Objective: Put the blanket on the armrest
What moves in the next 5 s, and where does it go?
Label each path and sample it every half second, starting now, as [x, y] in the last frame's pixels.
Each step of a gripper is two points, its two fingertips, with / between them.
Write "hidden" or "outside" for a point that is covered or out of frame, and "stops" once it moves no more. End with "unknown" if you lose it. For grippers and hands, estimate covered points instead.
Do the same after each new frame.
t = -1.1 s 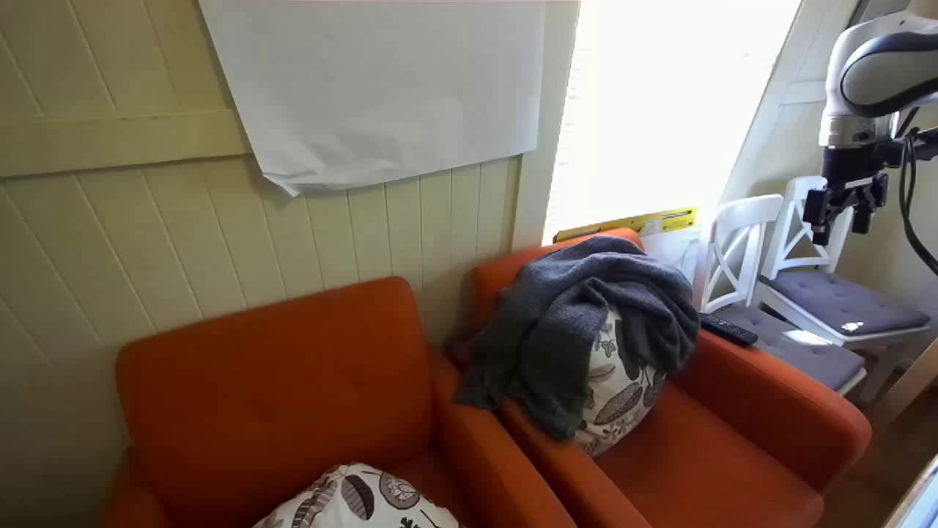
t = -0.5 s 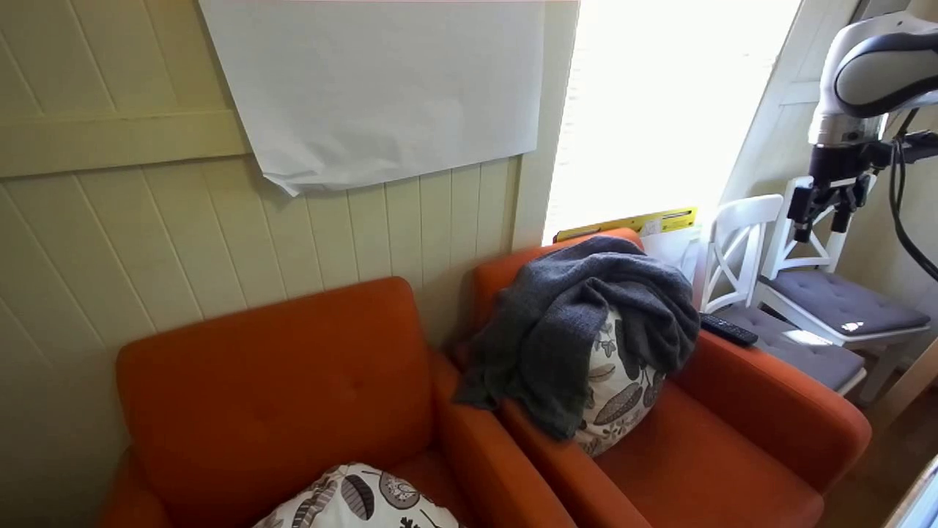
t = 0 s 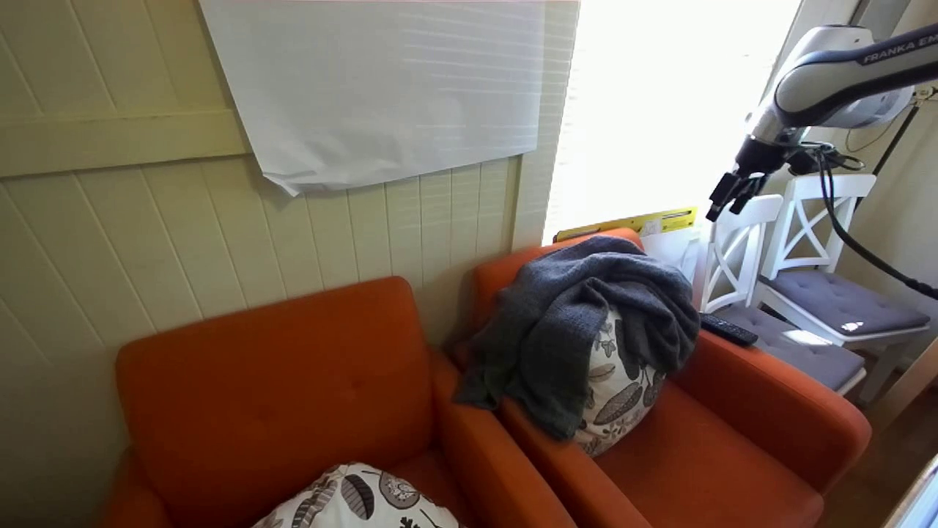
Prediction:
gripper: [734, 214]/[712, 221] [673, 220]/[665, 233] [641, 233]/[637, 247] [632, 240]/[630, 254] [615, 250]/[615, 265] [606, 264]/[608, 270] [609, 266]/[610, 267] [600, 243]/[602, 245] [598, 222]/[600, 223] [583, 231]/[587, 232] [582, 231]/[585, 232]

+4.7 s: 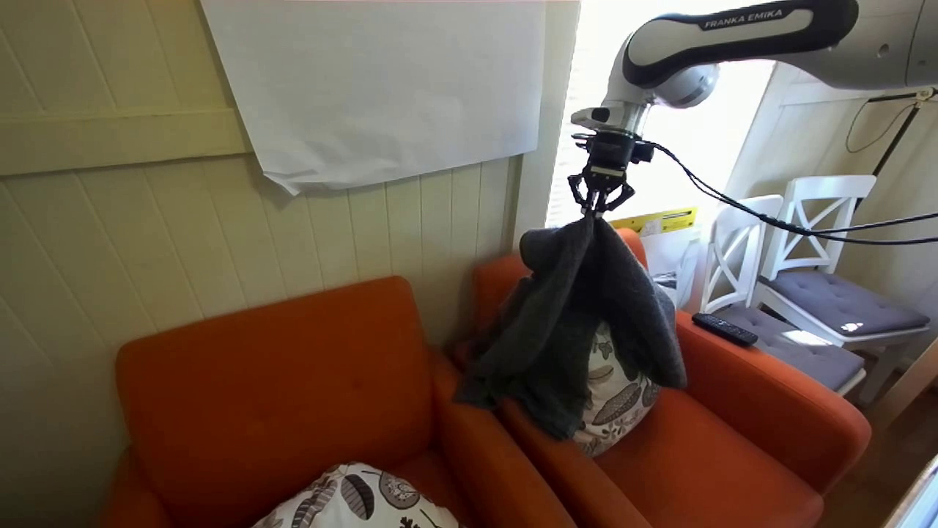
dark gray blanket: [569, 321] [558, 323] [507, 345] [502, 354] [494, 387] [491, 402] [472, 423] [463, 434] stops
gripper: [587, 230]/[590, 231] [556, 229]/[559, 230] [491, 232]/[495, 233] [484, 239]/[488, 241] [455, 308]/[459, 309] [447, 342]/[451, 344] [460, 308]/[487, 316] [435, 252]/[491, 269] [451, 219]/[505, 233] [456, 190]/[504, 203] unknown

